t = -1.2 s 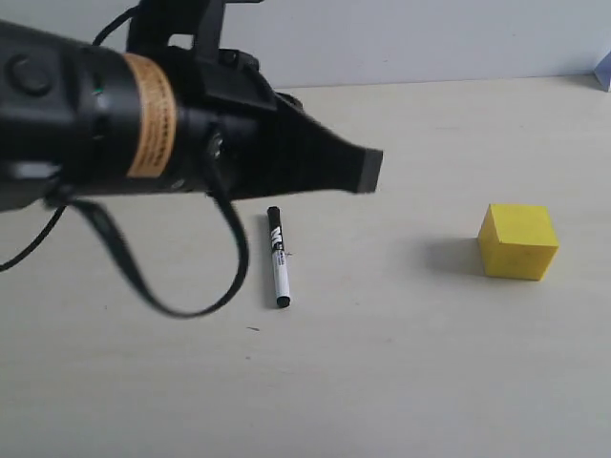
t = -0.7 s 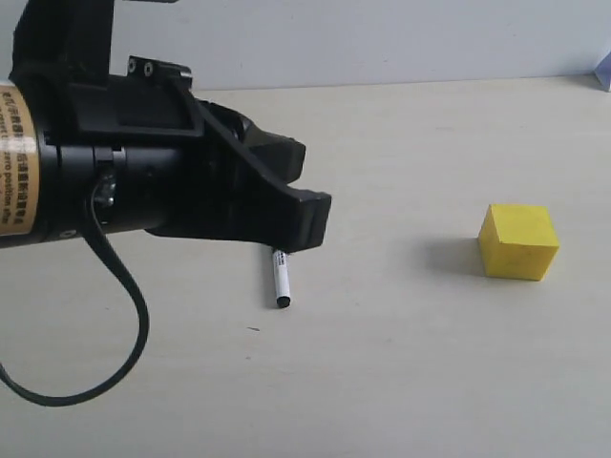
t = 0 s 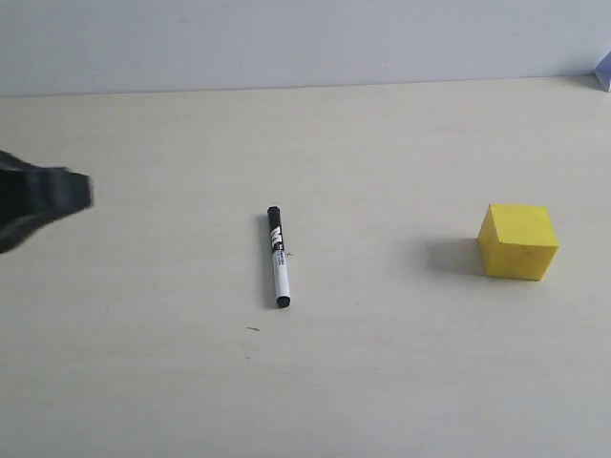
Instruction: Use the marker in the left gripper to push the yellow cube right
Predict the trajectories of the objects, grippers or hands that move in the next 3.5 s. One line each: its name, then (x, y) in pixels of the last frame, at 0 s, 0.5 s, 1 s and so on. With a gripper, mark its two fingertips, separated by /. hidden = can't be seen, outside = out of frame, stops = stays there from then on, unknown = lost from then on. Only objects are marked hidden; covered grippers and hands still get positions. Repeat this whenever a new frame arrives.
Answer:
robot's left gripper: (82, 194)/(83, 194) outside outside outside stops

